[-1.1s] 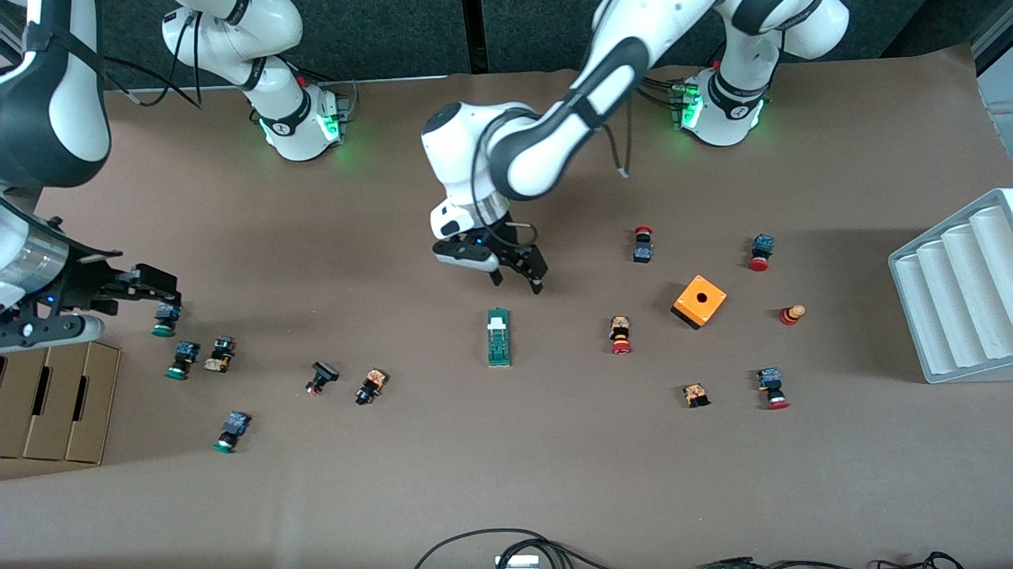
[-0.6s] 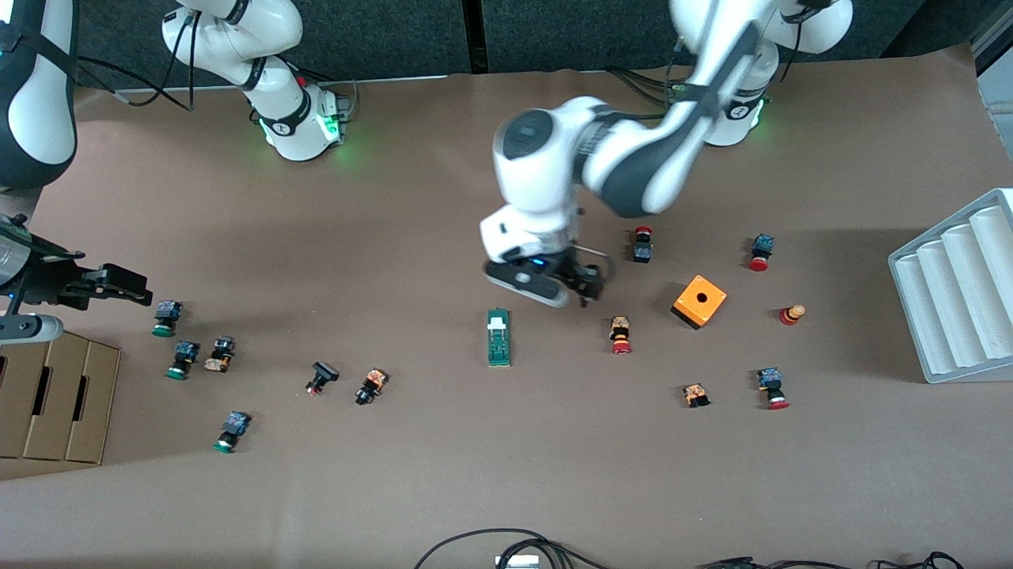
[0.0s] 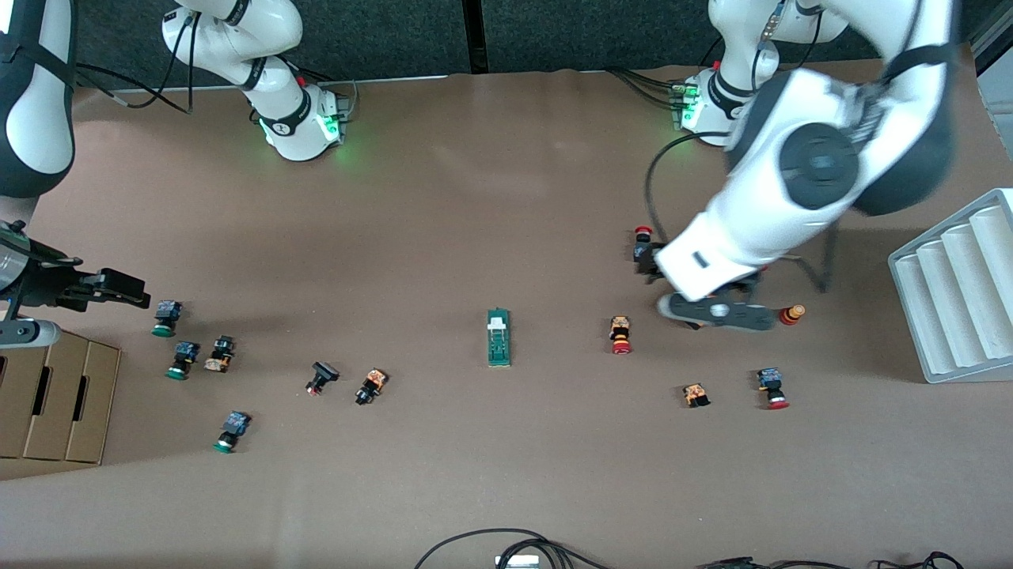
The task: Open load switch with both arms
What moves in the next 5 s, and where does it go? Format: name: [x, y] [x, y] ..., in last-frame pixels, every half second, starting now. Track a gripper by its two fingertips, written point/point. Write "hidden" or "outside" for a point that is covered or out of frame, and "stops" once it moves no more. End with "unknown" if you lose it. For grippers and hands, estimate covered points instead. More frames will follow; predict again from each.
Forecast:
robot's left gripper: [651, 280]/[709, 290] [767, 280]/[830, 285] [837, 268]/[902, 272] [842, 242]/[908, 245] [824, 241]/[892, 246] stops
robot's right gripper: [87, 306]/[145, 303] [85, 305]/[140, 306] [70, 289]/[128, 291] [86, 290]/[142, 292] [88, 287]/[144, 288] [95, 287]/[151, 288] [94, 286]/[150, 287] [83, 269]/[140, 269] [77, 261]/[135, 262] [76, 255]/[133, 256] [81, 251]/[138, 252]

